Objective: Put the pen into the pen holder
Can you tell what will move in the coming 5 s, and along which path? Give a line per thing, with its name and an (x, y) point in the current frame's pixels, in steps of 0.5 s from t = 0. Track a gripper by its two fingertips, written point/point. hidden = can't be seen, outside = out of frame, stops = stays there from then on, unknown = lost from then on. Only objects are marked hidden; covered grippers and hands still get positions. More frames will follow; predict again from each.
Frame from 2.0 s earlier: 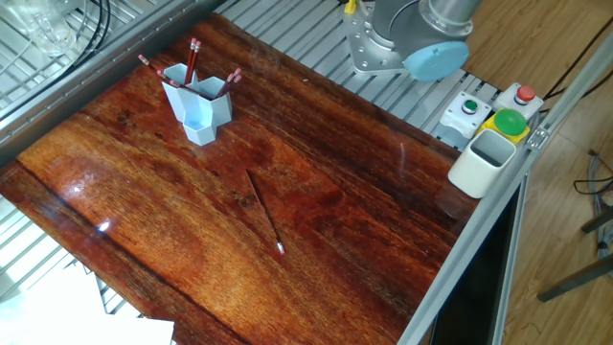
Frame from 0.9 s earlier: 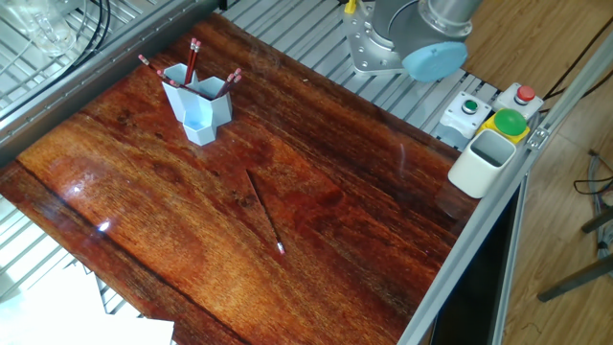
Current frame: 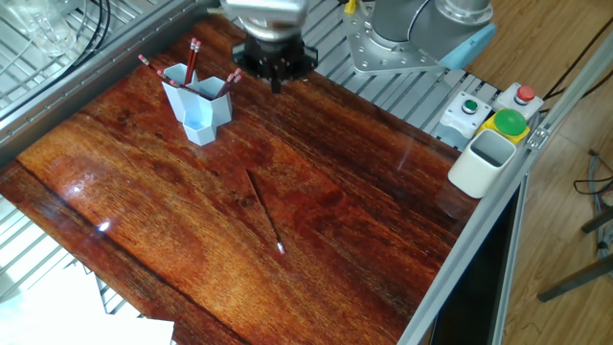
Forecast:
gripper: (276, 84)/(276, 84) (273, 89)/(272, 88) (269, 83)/(262, 83) (276, 111)/(271, 111) (288, 110)/(267, 113) (290, 106)/(265, 111) (292, 163)/(269, 168) (284, 187)/(267, 191) (282, 176)/(261, 181) (276, 171)/(253, 177) (274, 173)/(251, 181)

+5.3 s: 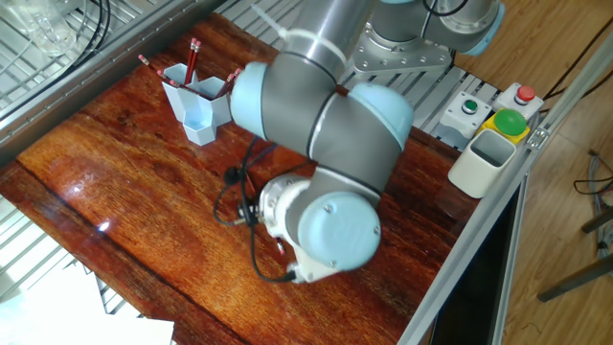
red pencil with eraser: (264, 211) (266, 211) (267, 211) (273, 210) (272, 210) (270, 209) (264, 202) (256, 181) (256, 170) (261, 180) (266, 181)
gripper: (278, 188)/(255, 195) (282, 200)/(260, 208) (280, 207)/(264, 212) (278, 211)/(268, 214) (283, 212)/(266, 218) (274, 217)/(274, 217) (270, 215)/(270, 215) (257, 179)/(256, 179) (260, 172)/(259, 172) (266, 189)/(265, 189) (275, 182)/(274, 183)

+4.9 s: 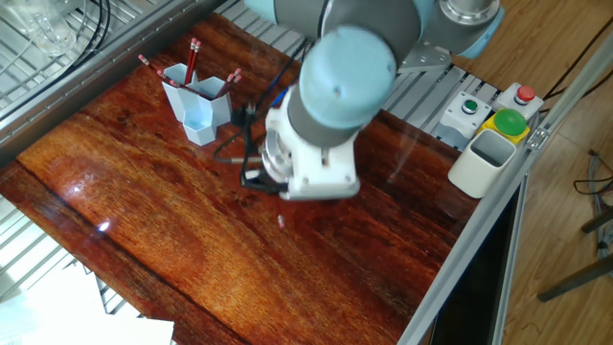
red pencil with eraser: (266, 181) (261, 159) (255, 131) (253, 110) (252, 90) (251, 71) (245, 62) (225, 54) (217, 40) (201, 35) (195, 45)
gripper: (273, 189)/(273, 189) (265, 142)/(265, 143) (256, 122)/(255, 122) (251, 138)/(251, 138) (263, 125)/(262, 125) (258, 77)/(258, 77) (255, 66)/(254, 66) (237, 58)/(236, 58) (228, 46)/(227, 46) (209, 30)/(208, 30) (204, 42)/(203, 42)

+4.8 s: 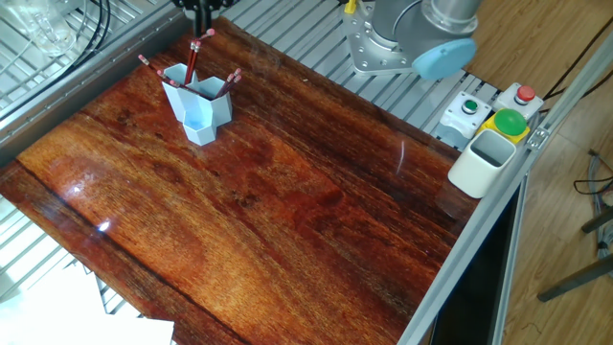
red pencil with eraser: (195, 41) (194, 50) (193, 59) (193, 56) (193, 50) (198, 42) (204, 44) (206, 50) (206, 57) (207, 63) (207, 67)
gripper: (206, 34)/(205, 34) (202, 48)/(201, 48) (200, 52)/(199, 52) (189, 43)/(188, 43) (198, 32)/(198, 32) (206, 28)/(205, 28) (208, 33)/(208, 33) (210, 43)/(209, 43) (210, 51)/(210, 51) (211, 57)/(210, 57) (212, 61)/(212, 61)

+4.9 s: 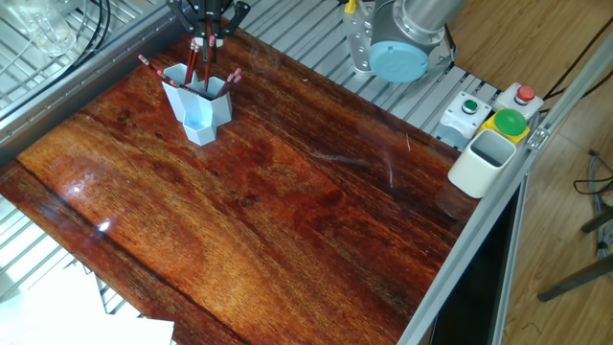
red pencil with eraser: (208, 67) (205, 66) (202, 65) (201, 64) (204, 65) (206, 66) (209, 67) (210, 70) (210, 76) (206, 85) (197, 93)
gripper: (212, 61)/(212, 61) (211, 62)/(210, 62) (202, 59)/(201, 59) (205, 60)/(204, 60) (207, 61)/(207, 61) (209, 60)/(209, 60) (211, 62)/(210, 62) (213, 65)/(212, 65) (213, 72)/(211, 72) (222, 75)/(206, 74) (221, 73)/(207, 73)

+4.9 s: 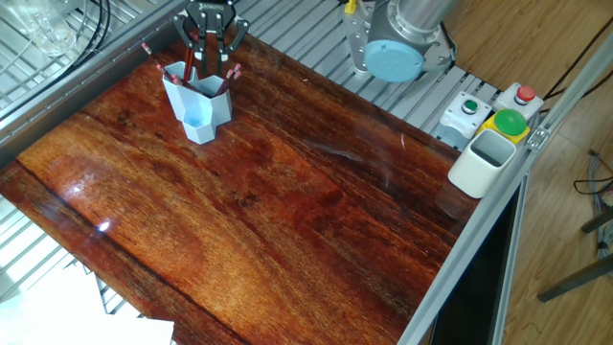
gripper: (222, 74)/(206, 74) (221, 68)/(208, 67) (227, 57)/(217, 55) (234, 26)/(234, 26) (239, 11)/(238, 11) (241, 22)/(241, 22) (263, 27)/(263, 26) (275, 46)/(275, 46) (281, 66)/(281, 66) (290, 87)/(290, 87) (288, 92)/(287, 92)

